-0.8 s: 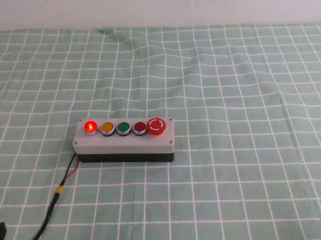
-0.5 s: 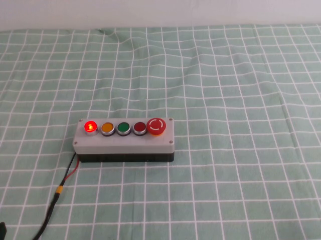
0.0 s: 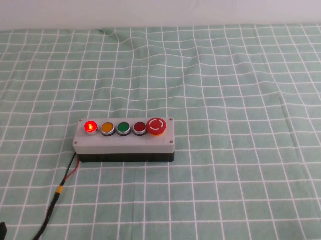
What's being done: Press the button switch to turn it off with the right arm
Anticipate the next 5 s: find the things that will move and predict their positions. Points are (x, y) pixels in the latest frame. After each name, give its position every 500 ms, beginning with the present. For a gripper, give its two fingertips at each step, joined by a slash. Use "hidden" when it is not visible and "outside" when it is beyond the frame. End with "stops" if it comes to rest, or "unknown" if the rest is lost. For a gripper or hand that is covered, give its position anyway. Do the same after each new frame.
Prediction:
right gripper: outside outside outside outside outside outside outside (101, 98)/(105, 106) (86, 75)/(93, 85) (71, 52)/(80, 63) (129, 57)/(134, 86)

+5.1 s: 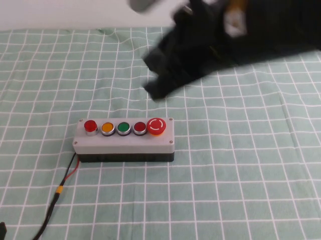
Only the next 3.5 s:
right gripper: (144, 59)/(148, 92) (308, 112)/(307, 129) outside outside outside outside outside outside

